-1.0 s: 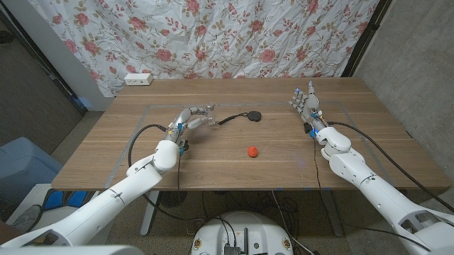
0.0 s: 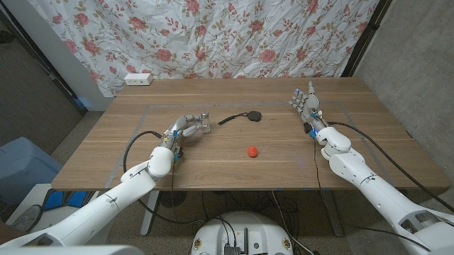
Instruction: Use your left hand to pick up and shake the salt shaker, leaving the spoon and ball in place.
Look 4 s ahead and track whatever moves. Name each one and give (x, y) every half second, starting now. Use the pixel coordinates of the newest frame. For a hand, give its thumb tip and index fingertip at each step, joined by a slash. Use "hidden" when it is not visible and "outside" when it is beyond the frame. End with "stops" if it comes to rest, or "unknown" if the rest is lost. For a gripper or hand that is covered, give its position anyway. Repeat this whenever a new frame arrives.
left robot hand: (206, 127)/(206, 116) (205, 128)/(204, 118) (204, 128)/(203, 119) (204, 127)/(202, 119) (204, 127)/(201, 117) (204, 126)/(200, 115) (204, 124)/(198, 112) (204, 119)/(198, 107) (204, 113)/(197, 102)

